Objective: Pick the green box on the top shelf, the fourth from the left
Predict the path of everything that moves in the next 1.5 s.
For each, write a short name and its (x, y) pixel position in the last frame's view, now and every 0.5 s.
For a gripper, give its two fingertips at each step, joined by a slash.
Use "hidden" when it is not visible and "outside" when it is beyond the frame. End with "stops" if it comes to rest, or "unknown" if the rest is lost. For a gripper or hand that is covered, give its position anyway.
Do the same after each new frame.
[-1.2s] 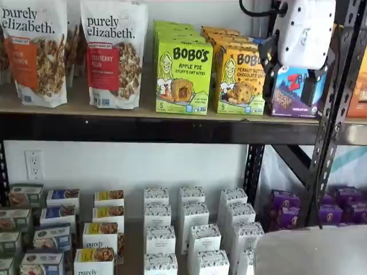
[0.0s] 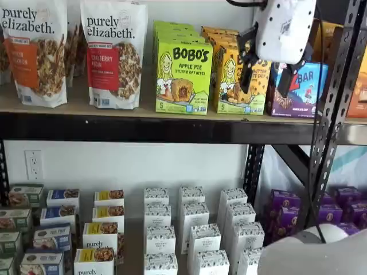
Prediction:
white gripper with black fingers: (245, 92)/(283, 96) (227, 81)/(265, 87) (212, 73)/(249, 78) (202, 70)/(238, 74)

